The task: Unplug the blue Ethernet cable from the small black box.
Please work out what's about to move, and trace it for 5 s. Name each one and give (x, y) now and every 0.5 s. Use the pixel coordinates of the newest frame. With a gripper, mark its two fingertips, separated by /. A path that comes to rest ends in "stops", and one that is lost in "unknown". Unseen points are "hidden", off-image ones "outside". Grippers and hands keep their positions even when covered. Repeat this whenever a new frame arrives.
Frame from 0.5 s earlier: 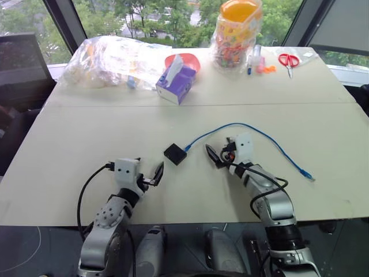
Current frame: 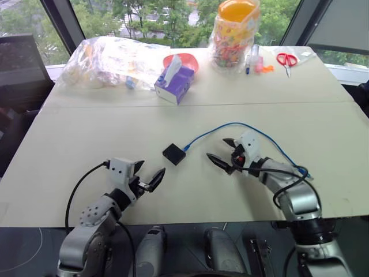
small black box: (174, 154) (172, 154) (171, 154) (169, 154) (166, 152) (163, 137) (162, 123) (157, 119) (156, 122) (152, 130) (151, 132)
blue Ethernet cable: (254, 133) (252, 133) (250, 133) (248, 133) (245, 133) (242, 128) (245, 129) (242, 130) (241, 131) (236, 133) (236, 135)
left gripper: (144, 160)/(165, 168) (139, 156)/(160, 165) (134, 151)/(154, 162) (131, 149)/(151, 161) (128, 149)/(149, 160) (127, 145)/(149, 156) (141, 119)/(158, 128) (155, 112)/(161, 121) (156, 118)/(159, 123) (153, 128)/(155, 134) (153, 129)/(155, 135)
right gripper: (206, 154)/(223, 139) (202, 153)/(207, 138) (198, 153)/(192, 138) (192, 152)/(183, 139) (182, 149)/(177, 142) (176, 133)/(174, 129) (173, 122)/(173, 119) (171, 119)/(170, 115) (171, 124)/(170, 117) (183, 143)/(183, 122) (173, 144)/(171, 127)

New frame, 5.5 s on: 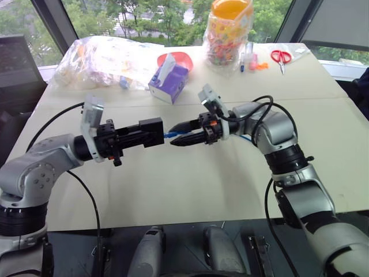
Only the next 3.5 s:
small black box: (152, 132) (153, 133) (153, 135) (154, 137) (144, 142) (158, 130) (172, 129) (170, 130)
blue Ethernet cable: (236, 136) (237, 137) (238, 137) (238, 138) (257, 130) (272, 128) (273, 125) (273, 125)
left gripper: (153, 130)/(156, 136) (154, 130)/(156, 136) (155, 133)/(157, 138) (155, 134)/(157, 140) (146, 139)/(148, 145) (160, 127)/(162, 132) (172, 126)/(177, 132) (168, 125)/(181, 139)
right gripper: (170, 143)/(169, 131) (168, 141)/(169, 134) (168, 142)/(168, 136) (167, 143)/(168, 138) (193, 131)/(194, 127) (213, 116)/(217, 112) (209, 111)/(221, 101) (207, 128)/(218, 117)

